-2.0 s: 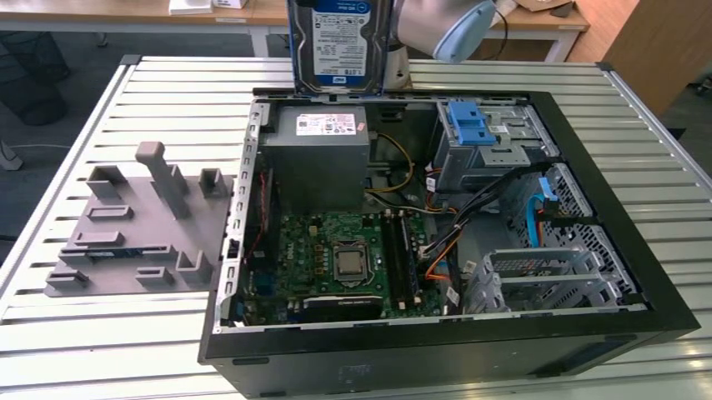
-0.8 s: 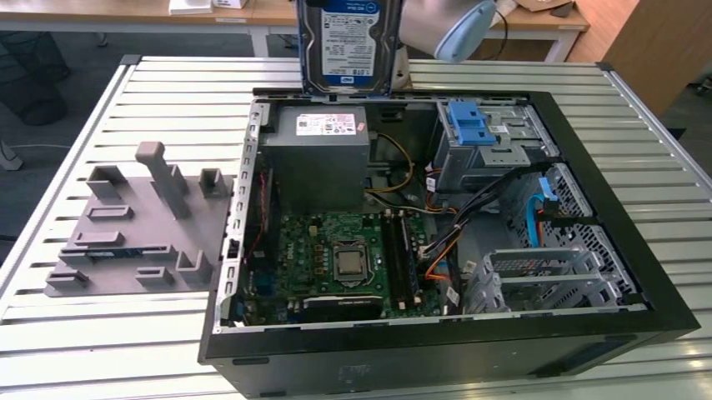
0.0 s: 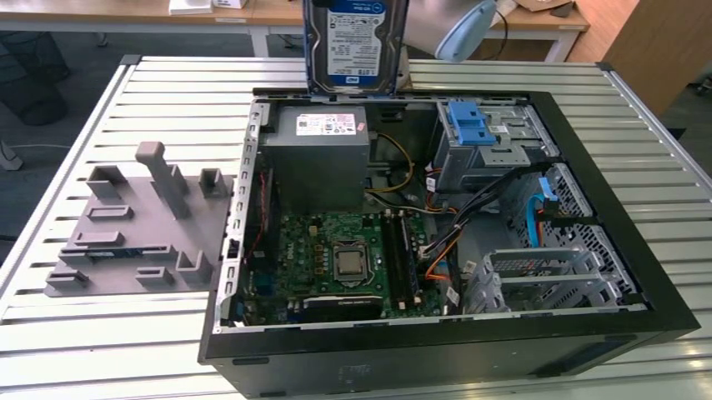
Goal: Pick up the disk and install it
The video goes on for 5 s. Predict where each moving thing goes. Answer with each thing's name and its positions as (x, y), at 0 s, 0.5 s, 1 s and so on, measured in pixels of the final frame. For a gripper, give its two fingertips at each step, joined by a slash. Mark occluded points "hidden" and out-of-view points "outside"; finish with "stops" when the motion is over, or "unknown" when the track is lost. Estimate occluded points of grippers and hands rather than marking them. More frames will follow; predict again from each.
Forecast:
hard disk in blue caddy: (356, 30) (359, 30) (362, 31) (365, 31) (368, 31) (376, 32) (378, 32) (379, 33) (380, 34) stops
gripper: outside/(324, 5) outside/(328, 5) outside/(332, 5) outside/(335, 5) outside/(339, 5) outside/(347, 5) outside/(350, 6) outside/(350, 7) outside/(350, 8) stops

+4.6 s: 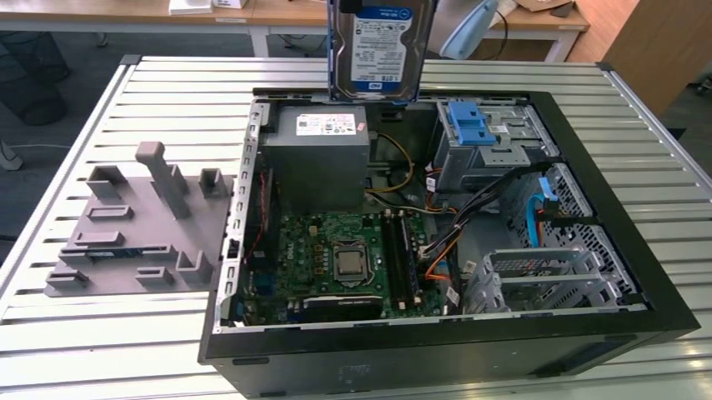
hard disk in blue caddy: (380, 37) (381, 39) (382, 41) (382, 43) (383, 45) (383, 47) stops
gripper: outside/(350, 11) (350, 1)/(351, 13) (350, 3)/(351, 15) (350, 4)/(351, 17) (350, 6)/(351, 19) (351, 9)/(352, 22) stops

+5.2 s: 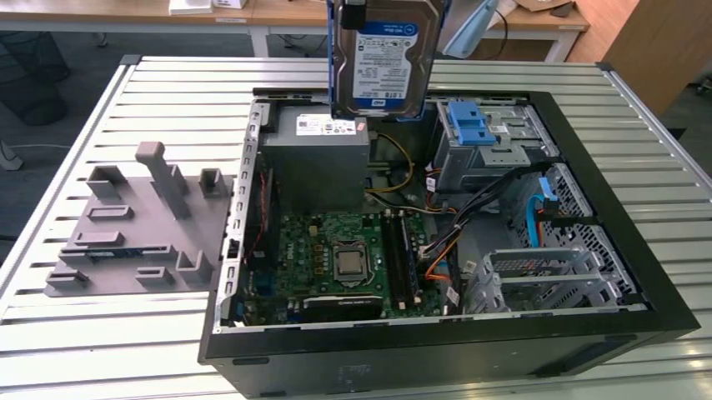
gripper: (352, 13)/(352, 27) (352, 14)/(353, 27) (352, 15)/(353, 28) (352, 16)/(353, 30) (352, 18)/(353, 31) (352, 19)/(353, 33) (353, 20)/(354, 35) (353, 22)/(354, 36) stops

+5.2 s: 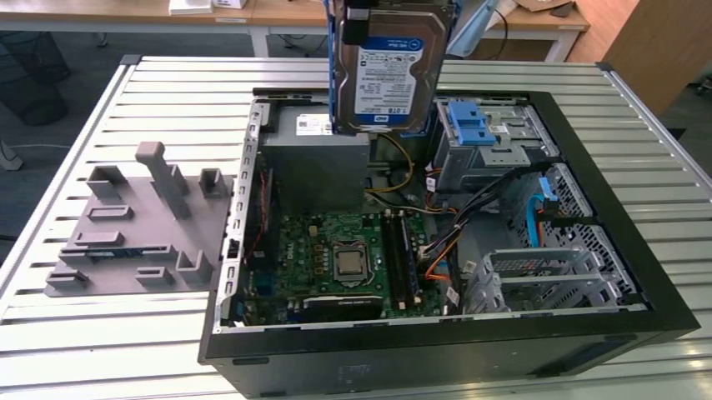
hard disk in blue caddy: (388, 67) (389, 68) (390, 70) (390, 71) (391, 72) (391, 73) (392, 75) (392, 77) stops
gripper: (353, 27)/(354, 41) (354, 28)/(355, 43) (354, 30)/(355, 45) (354, 32)/(355, 47) (354, 33)/(355, 49) (355, 35)/(356, 50) (355, 36)/(356, 52) (355, 38)/(356, 53) (355, 39)/(356, 55) stops

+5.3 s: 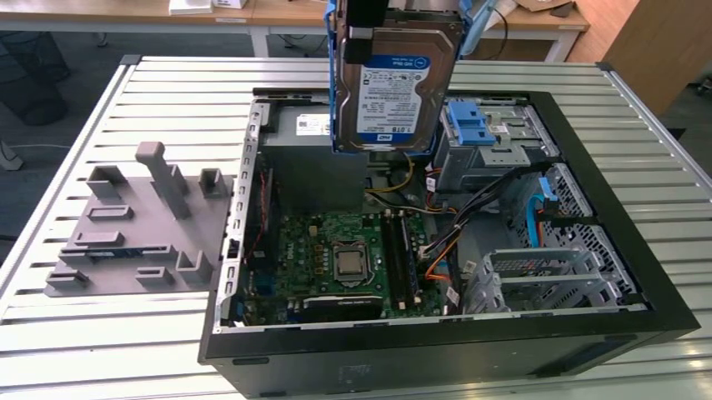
hard disk in blue caddy: (394, 82) (394, 82) (394, 83) (395, 84) (396, 88) (399, 90) (405, 92) (409, 100) (412, 108) (423, 112) (439, 113)
gripper: (356, 43)/(357, 60) (356, 43)/(357, 60) (356, 44)/(357, 60) (356, 45)/(357, 62) (357, 49)/(358, 66) (359, 50)/(361, 67) (365, 52)/(367, 70) (366, 61)/(368, 79) (368, 69)/(370, 89) (381, 73)/(383, 93) (397, 75)/(401, 94)

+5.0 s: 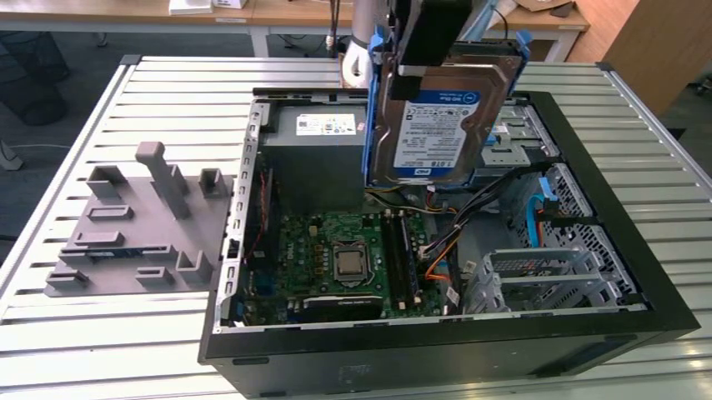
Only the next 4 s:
hard disk in blue caddy: (439, 113) (445, 122) (452, 130) (461, 134) (471, 138) (480, 146) (488, 158) (500, 165) (507, 169)
gripper: (397, 75)/(401, 94) (402, 80)/(406, 100) (405, 90)/(410, 112) (412, 96)/(417, 118) (430, 97)/(436, 120) (434, 106)/(441, 130) (443, 118)/(450, 143) (460, 125)/(468, 150) (470, 134)/(479, 160)

